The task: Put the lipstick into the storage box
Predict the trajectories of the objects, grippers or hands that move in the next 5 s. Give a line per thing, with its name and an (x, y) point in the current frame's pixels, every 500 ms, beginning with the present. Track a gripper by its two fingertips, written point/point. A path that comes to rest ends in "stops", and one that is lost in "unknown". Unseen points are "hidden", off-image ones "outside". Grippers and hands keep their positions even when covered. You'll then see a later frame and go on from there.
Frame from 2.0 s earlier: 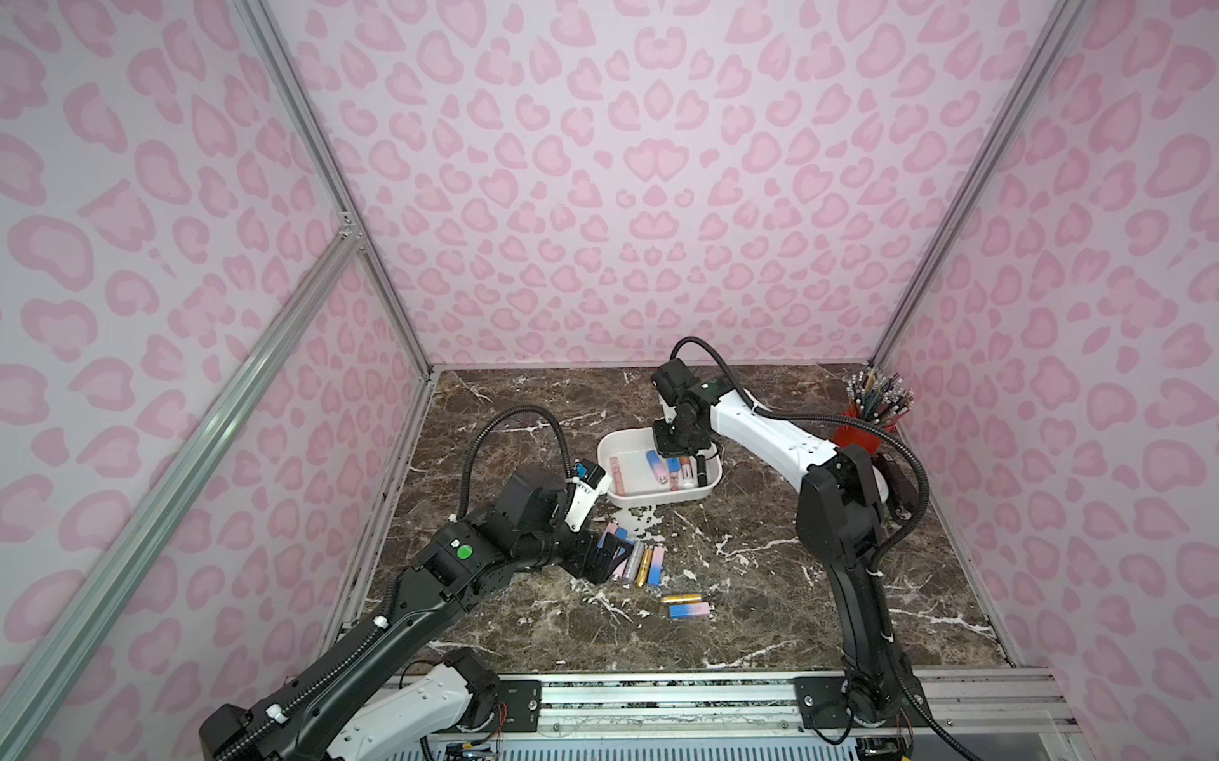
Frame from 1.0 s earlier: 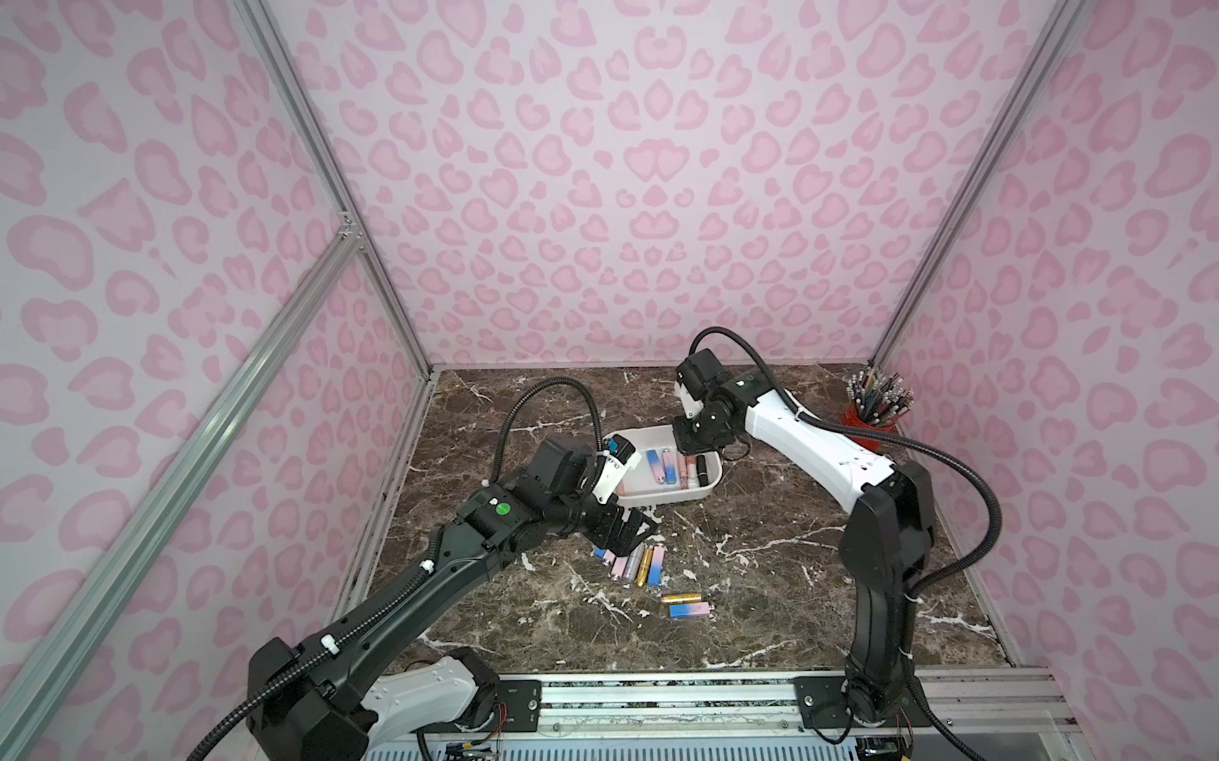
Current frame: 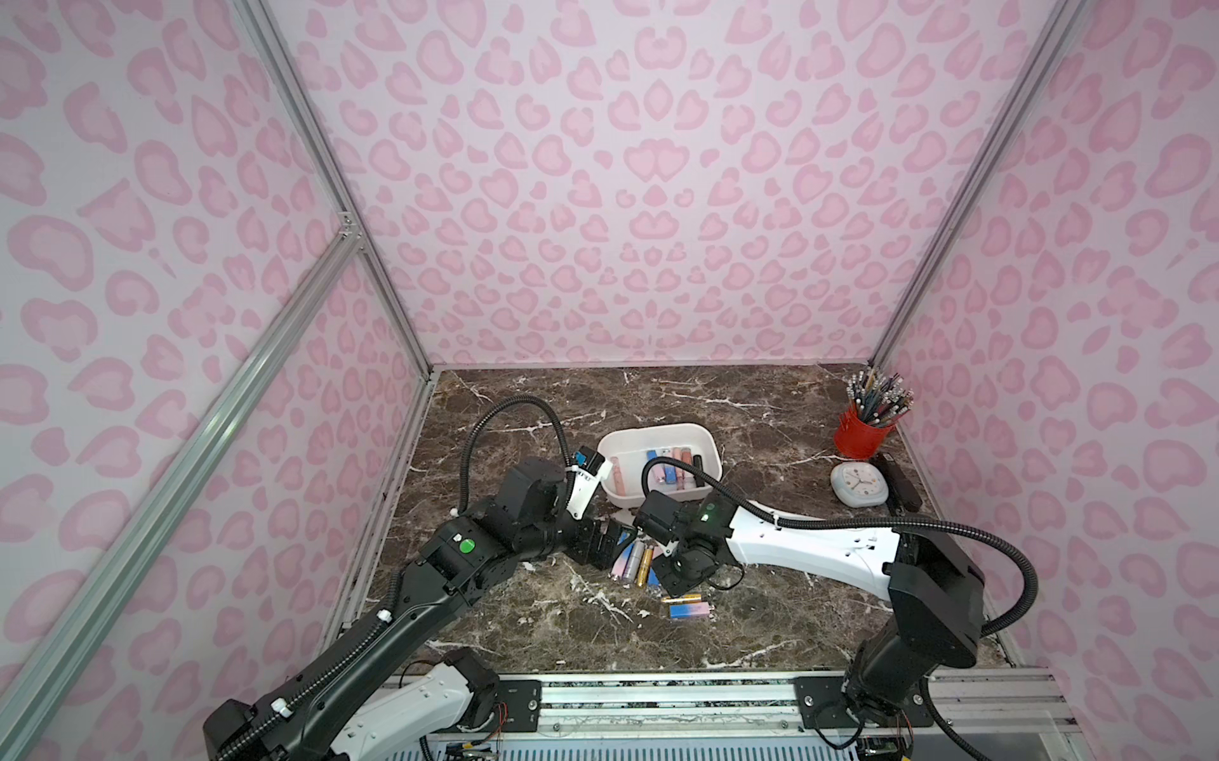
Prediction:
gold lipstick: (680, 597) hidden hidden (692, 607) (703, 605) (711, 609) (713, 607) (705, 574) (690, 498) (688, 475) hidden
robot's left gripper: (595, 509)/(636, 533) (587, 519)/(628, 544) (576, 519)/(618, 540) (570, 522)/(613, 542) (571, 522)/(615, 542) (577, 520)/(620, 540) (578, 520)/(620, 539) (576, 518)/(619, 538) (573, 512)/(616, 531) (578, 500)/(621, 519) (585, 495)/(627, 515)
robot's right gripper: (667, 585)/(682, 576) (666, 599)/(681, 590) (675, 605)/(689, 596) (681, 592)/(695, 585) (689, 582)/(702, 576) (703, 599)/(718, 593) (703, 601)/(710, 599) (695, 567)/(703, 565) (678, 486)/(686, 484) (669, 457)/(675, 455) (668, 448)/(682, 444)

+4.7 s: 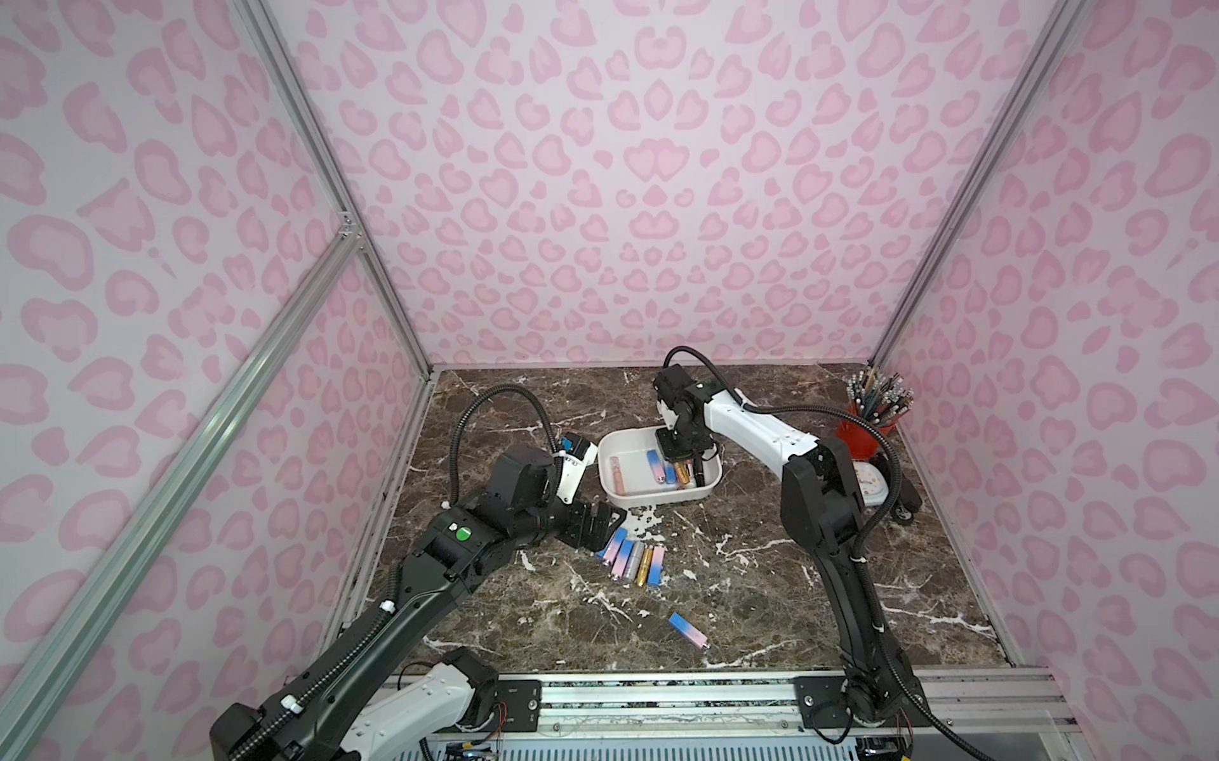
blue and pink lipstick: (688, 630) (688, 630) (688, 630) (688, 630) hidden hidden hidden hidden (642, 472) stops
robot's left gripper: (582, 495)/(625, 515) (580, 505)/(622, 524) (572, 530)/(612, 547) (578, 544)/(616, 562) (571, 541)/(611, 559) (576, 531)/(617, 548) (582, 513)/(624, 531) (581, 506)/(623, 523) (585, 504)/(626, 521) (586, 524)/(625, 540) (580, 543)/(619, 558)
robot's right gripper: (667, 460)/(678, 458) (678, 468)/(693, 462) (690, 592)/(705, 583) (678, 631)/(693, 621) (684, 625)/(692, 620) (680, 517)/(689, 514) (652, 450)/(660, 448) (639, 463)/(646, 461) (639, 456)/(652, 452) (674, 500)/(689, 496) (661, 558)/(676, 554)

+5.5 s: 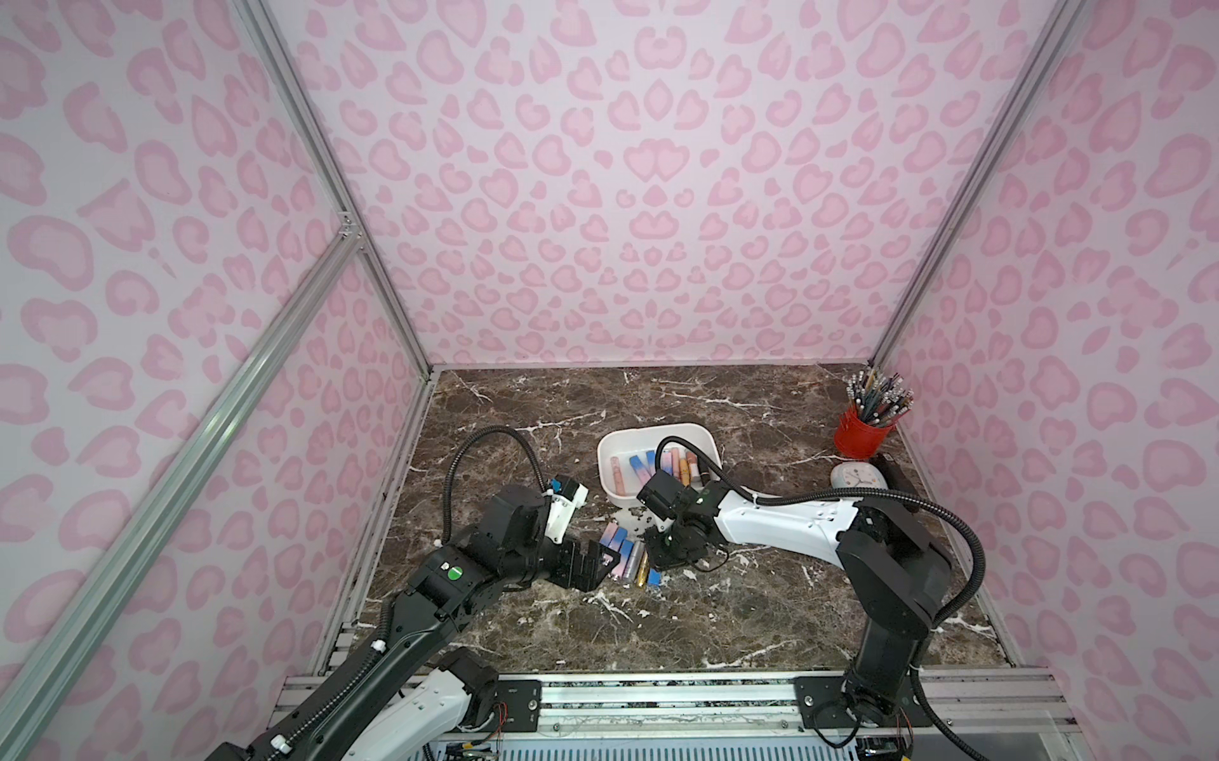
blue and pink lipstick: (657, 565) (667, 565) (680, 555) (687, 509) (677, 471) (664, 464) stops
robot's left gripper: (579, 543)/(618, 558) (578, 540)/(619, 555) (580, 537)/(621, 551) (585, 529)/(626, 544) (587, 517)/(628, 531) (581, 518)/(623, 530) (578, 523)/(619, 533) (574, 526)/(613, 537) stops
robot's right gripper: (650, 564)/(665, 561) (658, 563)/(670, 561) (674, 562)/(682, 560) (680, 506)/(689, 505) (671, 450)/(679, 450) (657, 457)/(667, 457) (662, 443)/(679, 441) (689, 512)/(707, 508) (676, 555)/(719, 544) (684, 550)/(729, 540) (690, 539)/(736, 531)

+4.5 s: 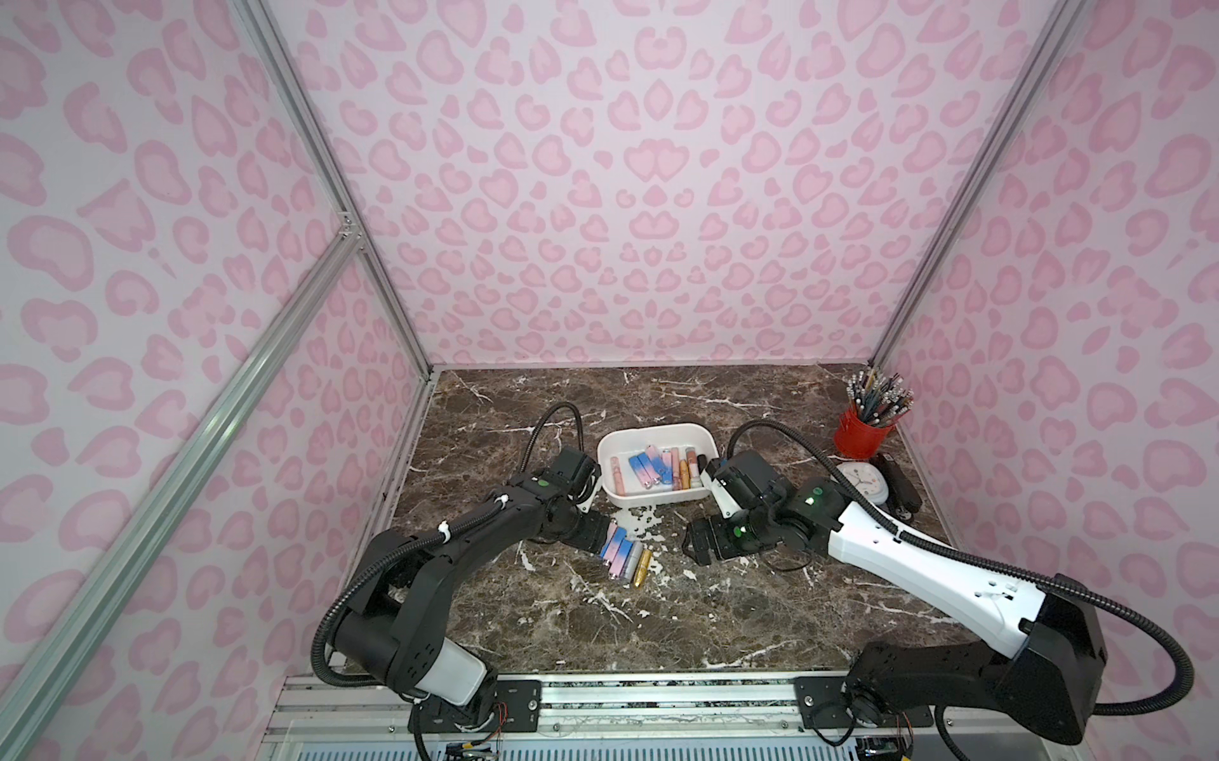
blue and pink lipstick: (606, 540) (606, 540) (606, 540) hidden hidden hidden hidden (632, 478) stops
robot's left gripper: (572, 531)/(605, 541) (579, 529)/(610, 538) (584, 533)/(611, 541) (589, 540)/(606, 545) (593, 539)/(602, 542) (604, 490)/(612, 493) (630, 470)/(638, 472) (635, 462)/(654, 467) (603, 505)/(635, 512) (594, 531)/(623, 537) (597, 535)/(624, 541)
robot's right gripper: (684, 550)/(729, 540) (690, 539)/(736, 531) (696, 533)/(741, 525) (699, 536)/(744, 528) (702, 539)/(746, 531) (698, 533)/(743, 525) (709, 521)/(754, 514) (712, 506)/(756, 500) (696, 502)/(736, 498) (701, 515)/(740, 510) (707, 515)/(746, 509)

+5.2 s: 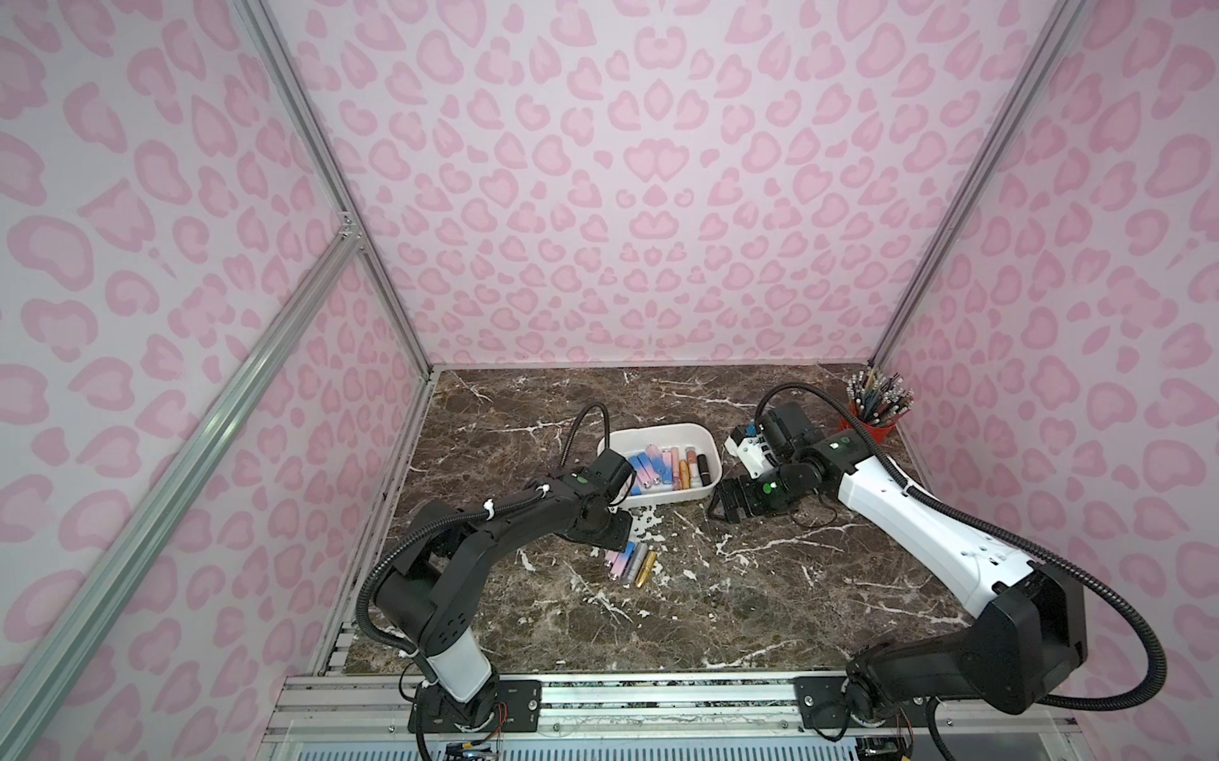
blue and pink lipstick: (615, 546) (615, 546) (615, 546) (611, 548) (610, 542) (623, 505) (634, 474) (639, 471) stops
robot's left gripper: (599, 537)/(626, 543) (601, 538)/(625, 543) (605, 535)/(625, 539) (603, 544)/(618, 547) (606, 547)/(615, 549) (612, 499)/(622, 501) (630, 472)/(639, 475) (632, 471)/(647, 475) (605, 449)/(635, 456) (548, 463)/(587, 468) (540, 470)/(580, 472)
robot's right gripper: (709, 515)/(749, 509) (710, 518)/(750, 512) (713, 526)/(752, 521) (713, 529)/(753, 524) (714, 530)/(753, 524) (713, 530)/(753, 525) (718, 526)/(758, 521) (715, 522)/(756, 519) (700, 523)/(738, 519) (661, 555)/(695, 549) (646, 568)/(672, 563)

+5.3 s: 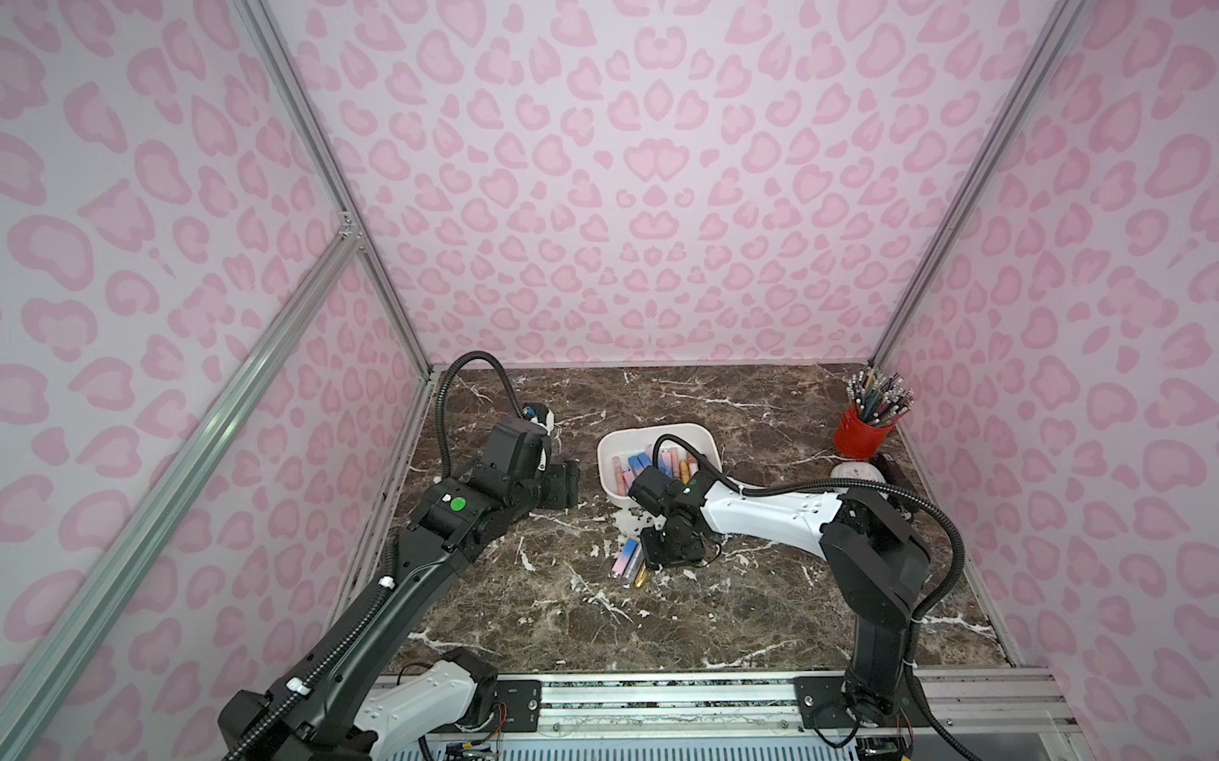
gold lipstick: (646, 569) (651, 570) (669, 572) (678, 540) (684, 474) (680, 474) (680, 474) hidden hidden hidden hidden
robot's left gripper: (538, 470)/(578, 473) (532, 476)/(573, 478) (531, 478)/(572, 481) (528, 482)/(580, 485) (548, 499)/(597, 503) (558, 498)/(606, 503) (551, 491)/(600, 496) (542, 503)/(591, 505) stops
robot's right gripper: (646, 568)/(672, 564) (640, 570)/(663, 567) (665, 577)/(676, 576) (664, 550)/(675, 548) (663, 477)/(675, 475) (657, 459)/(669, 458) (658, 514)/(676, 510) (628, 547)/(654, 544) (628, 560)/(648, 559) (639, 567)/(651, 566) (645, 557)/(655, 555)

